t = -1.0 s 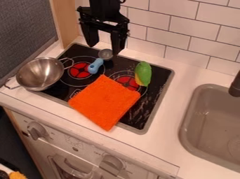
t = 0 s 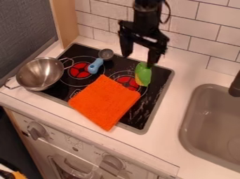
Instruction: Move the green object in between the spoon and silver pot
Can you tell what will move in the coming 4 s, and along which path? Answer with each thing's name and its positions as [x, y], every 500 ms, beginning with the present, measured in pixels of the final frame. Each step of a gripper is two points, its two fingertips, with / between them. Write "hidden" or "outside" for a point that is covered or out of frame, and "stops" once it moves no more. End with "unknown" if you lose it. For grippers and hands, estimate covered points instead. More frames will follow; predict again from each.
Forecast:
green and yellow toy corn: [143, 74] [143, 74] [142, 75] [125, 31] [93, 22] [77, 35] [76, 41] [76, 44] [75, 47]
black robot gripper: [126, 57]/[150, 67] [129, 71]/[152, 82] [132, 75]/[150, 83] [114, 34]/[133, 40] [82, 26]/[101, 31] [67, 39]/[85, 43] [67, 38]/[87, 42] [69, 33]/[90, 37] [71, 28]/[93, 32]

